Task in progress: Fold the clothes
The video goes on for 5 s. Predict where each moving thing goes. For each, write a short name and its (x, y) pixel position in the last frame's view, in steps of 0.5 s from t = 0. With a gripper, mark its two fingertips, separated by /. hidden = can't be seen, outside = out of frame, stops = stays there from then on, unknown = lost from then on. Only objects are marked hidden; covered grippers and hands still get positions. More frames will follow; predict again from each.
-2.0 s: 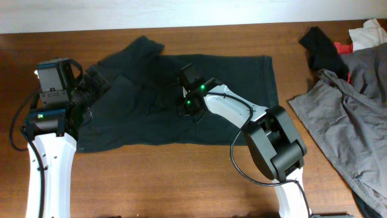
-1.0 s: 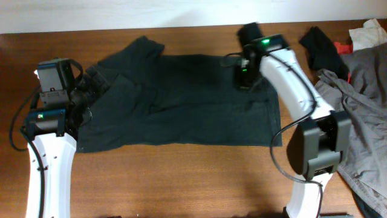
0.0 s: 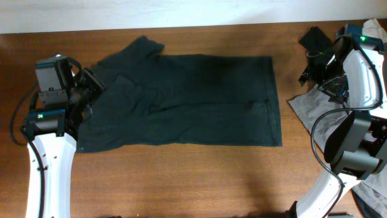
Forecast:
dark green T-shirt: (177, 100) (177, 100) (177, 100) (177, 100) (178, 100) (185, 104) (190, 106) stops
robot's left gripper: (81, 87)/(95, 76) (115, 74)/(115, 74) (108, 89)/(108, 89) (108, 97)/(108, 97) (111, 101)/(111, 101) (110, 100)/(110, 100) (118, 62)/(118, 62) (131, 14)/(131, 14) (154, 30)/(160, 31) (141, 36)/(153, 39) (146, 43)/(157, 46)
robot's right gripper: (302, 85)/(328, 99) (302, 85)/(328, 99) (292, 87)/(313, 102) (279, 123)/(279, 123) (275, 138)/(275, 138) (293, 149)/(293, 149) (299, 106)/(303, 109) (289, 81)/(315, 97) stops

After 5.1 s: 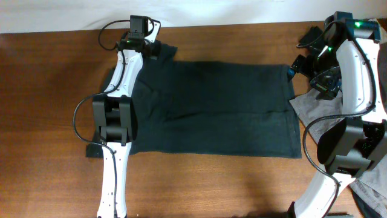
dark green T-shirt: (192, 107) (192, 107) (192, 107) (192, 107) (192, 107) (193, 108) (194, 111) (196, 114) (196, 114) (197, 116) (198, 117)
robot's left gripper: (146, 43)/(157, 46) (147, 45)/(152, 47) (140, 44)/(150, 46) (145, 46)/(146, 46) (144, 44)/(144, 44) (140, 46)/(140, 46) (140, 67)/(140, 67) (138, 84)/(138, 84) (138, 84)/(138, 84) (137, 102)/(137, 102) (132, 110)/(138, 110)

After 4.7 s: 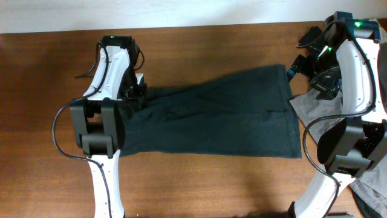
robot's left gripper: (136, 111)/(136, 111) (132, 108)/(142, 108) (139, 91)/(149, 89) (136, 100)/(149, 98) (141, 114)/(153, 111) (147, 112)/(147, 112) (161, 120)/(161, 120) (168, 132)/(169, 132) (156, 104)/(169, 105) (144, 109)/(161, 108) (149, 113)/(161, 112)
robot's right gripper: (289, 81)/(315, 97) (289, 81)/(315, 97) (290, 66)/(315, 83) (289, 78)/(315, 93) (289, 78)/(316, 93) stops

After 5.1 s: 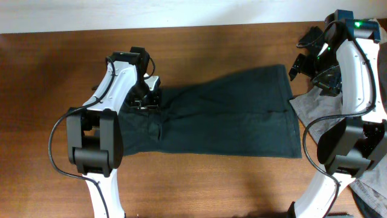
robot's left gripper: (151, 113)/(159, 113) (158, 113)/(158, 113) (173, 116)/(173, 116) (176, 122)/(186, 123) (161, 112)/(171, 113) (154, 120)/(167, 119) (154, 121)/(166, 120) (157, 124)/(157, 124) (143, 130)/(143, 130) (138, 143)/(138, 143) (136, 143)/(140, 143)

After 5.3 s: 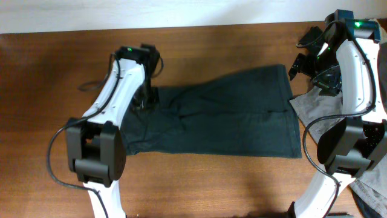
robot's left gripper: (139, 112)/(147, 111) (132, 83)/(158, 77) stops
robot's right gripper: (291, 79)/(318, 93) (270, 59)/(295, 73) (259, 45)/(277, 59) (259, 52)/(272, 67) (265, 60)/(275, 73) (272, 74)/(274, 75) (274, 74)/(293, 82) (273, 70)/(292, 65) (277, 65)/(291, 58) (277, 68)/(289, 64) (274, 65)/(282, 65)

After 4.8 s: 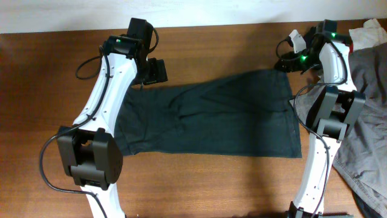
robot's left gripper: (130, 83)/(159, 77) (131, 83)/(159, 77) (130, 83)/(159, 77) (131, 83)/(159, 77) (131, 83)/(159, 77) (131, 83)/(159, 77) (131, 83)/(159, 77) (131, 85)/(158, 79) (139, 98)/(139, 98) (152, 121)/(152, 121) (145, 126)/(145, 126)
robot's right gripper: (275, 66)/(283, 65) (276, 65)/(279, 66) (278, 66)/(278, 66) (274, 69)/(274, 69) (279, 67)/(279, 67) (285, 74)/(285, 74) (287, 82)/(287, 82) (287, 72)/(287, 72) (285, 92)/(285, 92) (286, 100)/(286, 100) (288, 110)/(288, 110)

